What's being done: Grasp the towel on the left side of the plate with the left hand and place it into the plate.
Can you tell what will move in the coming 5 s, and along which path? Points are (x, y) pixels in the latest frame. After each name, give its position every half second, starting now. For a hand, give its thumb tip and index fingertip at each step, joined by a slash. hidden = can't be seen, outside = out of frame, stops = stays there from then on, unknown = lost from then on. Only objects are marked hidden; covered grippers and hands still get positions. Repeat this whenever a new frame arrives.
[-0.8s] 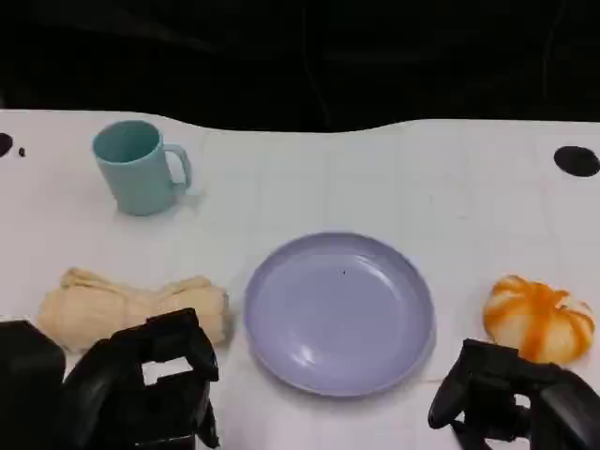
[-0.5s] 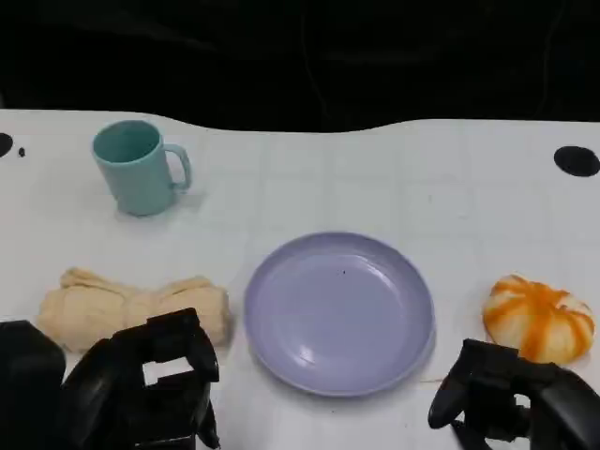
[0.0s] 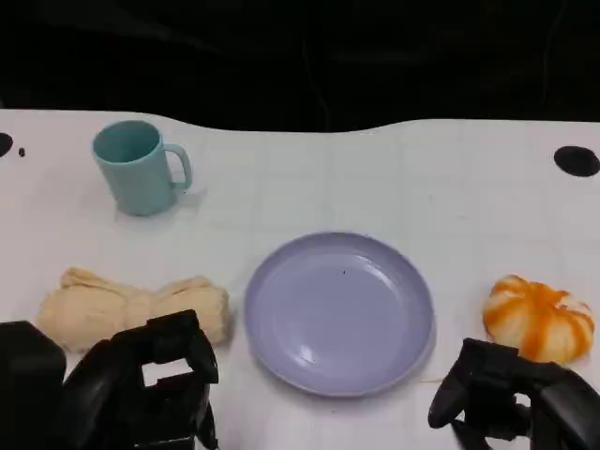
rolled beige towel: (134, 312) (134, 312) (134, 312) (134, 312) (134, 312) (134, 312) (134, 309) (137, 303) (150, 277) (185, 243) (259, 247)
left black robot hand: (216, 447)/(216, 382) (215, 420)/(217, 358) (218, 399)/(200, 289) (215, 384)/(188, 236) (187, 382)/(193, 244) (170, 358)/(185, 248) (148, 339)/(171, 272) (148, 327)/(172, 273) (165, 306)/(184, 241) (202, 280)/(219, 202) (272, 287)/(295, 207)
right black robot hand: (473, 448)/(433, 425) (473, 448)/(433, 425) (473, 448)/(433, 424) (471, 448)/(430, 424) (465, 448)/(424, 427) (467, 448)/(427, 426) (469, 448)/(428, 428) (469, 448)/(429, 428) (466, 448)/(425, 429) stops

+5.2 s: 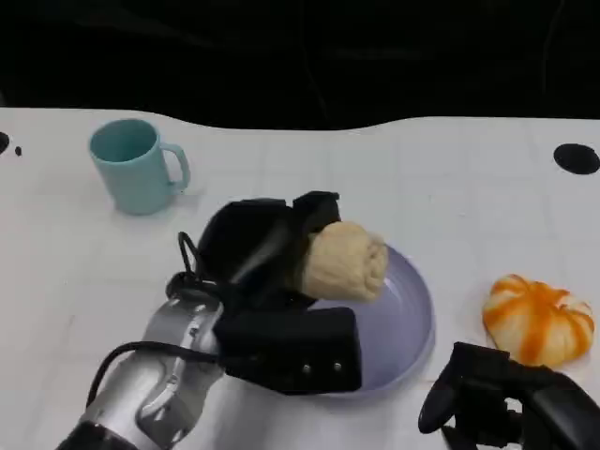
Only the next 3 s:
rolled beige towel: (296, 257) (321, 309) (324, 321) stops
left black robot hand: (306, 298)/(333, 218) (316, 338)/(358, 274) (321, 344)/(383, 226) (321, 340)/(365, 206) (277, 368)/(311, 244) (234, 383)/(259, 331) (216, 437)/(210, 370)
right black robot hand: (463, 448)/(422, 430) (463, 448)/(422, 430) (463, 448)/(422, 430) (463, 448)/(422, 428) (463, 448)/(421, 426) (462, 448)/(421, 422) (464, 448)/(423, 417)

